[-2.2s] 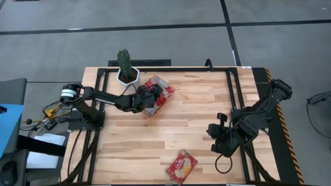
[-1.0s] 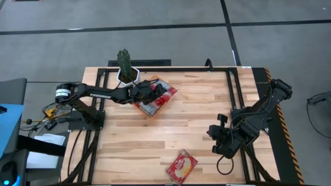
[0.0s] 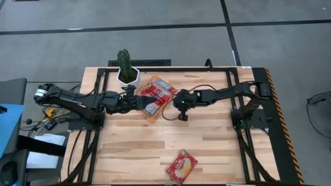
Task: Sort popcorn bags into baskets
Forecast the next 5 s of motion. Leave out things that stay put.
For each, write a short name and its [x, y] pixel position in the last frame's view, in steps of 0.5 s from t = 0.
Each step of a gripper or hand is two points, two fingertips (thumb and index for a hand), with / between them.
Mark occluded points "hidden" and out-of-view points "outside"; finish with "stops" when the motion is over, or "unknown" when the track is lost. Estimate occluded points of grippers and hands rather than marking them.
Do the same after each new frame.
red popcorn bag with popcorn picture: [182, 167] [182, 167] [182, 167] [181, 167] [177, 166] [174, 166] [171, 164] [171, 163] [170, 162] [164, 154] [165, 152]
robot's left gripper: [155, 97]/[157, 97] [154, 104]/[156, 105] [153, 111]/[156, 113] [165, 143]/[169, 146] [165, 156]/[170, 159] [159, 154]/[165, 156] [160, 153]/[166, 155] [159, 152]/[165, 155] [160, 153]/[166, 155] [160, 153]/[166, 154] [159, 150]/[163, 150]
robot's right gripper: [176, 108]/[176, 108] [170, 101]/[170, 100] [178, 102]/[178, 101] [196, 138]/[196, 138] [194, 166]/[194, 166] [187, 166]/[187, 165] [175, 151]/[175, 150] [179, 160]/[179, 160] [178, 169]/[178, 168] [170, 158]/[170, 158] [172, 157]/[172, 156]

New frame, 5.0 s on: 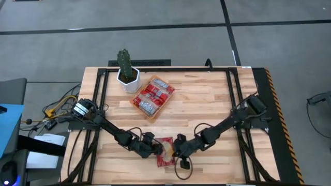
red popcorn bag with popcorn picture: [165, 152] [169, 152] [169, 132] [151, 103] stops
robot's left gripper: [159, 150]/[163, 150] [165, 150]/[165, 150] [165, 132]/[165, 132] [150, 106]/[150, 105] [147, 102]/[147, 101] [145, 106]/[149, 103] [141, 96]/[144, 99] [131, 93]/[134, 97] [127, 101]/[127, 104] [129, 108]/[128, 113] [129, 111]/[128, 115]
robot's right gripper: [172, 157]/[172, 156] [184, 148]/[184, 147] [193, 145]/[194, 144] [195, 145]/[195, 145] [196, 144]/[196, 144] [197, 144]/[197, 143] [210, 117]/[210, 116] [226, 93]/[226, 93] [219, 99]/[219, 99] [209, 115]/[209, 114] [208, 109]/[208, 109]

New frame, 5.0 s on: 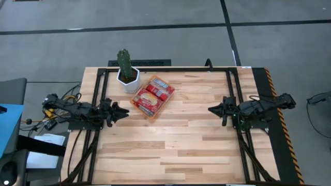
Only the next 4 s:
human hand: outside outside outside outside [0, 182]/[9, 173] [0, 182]/[4, 171] stops

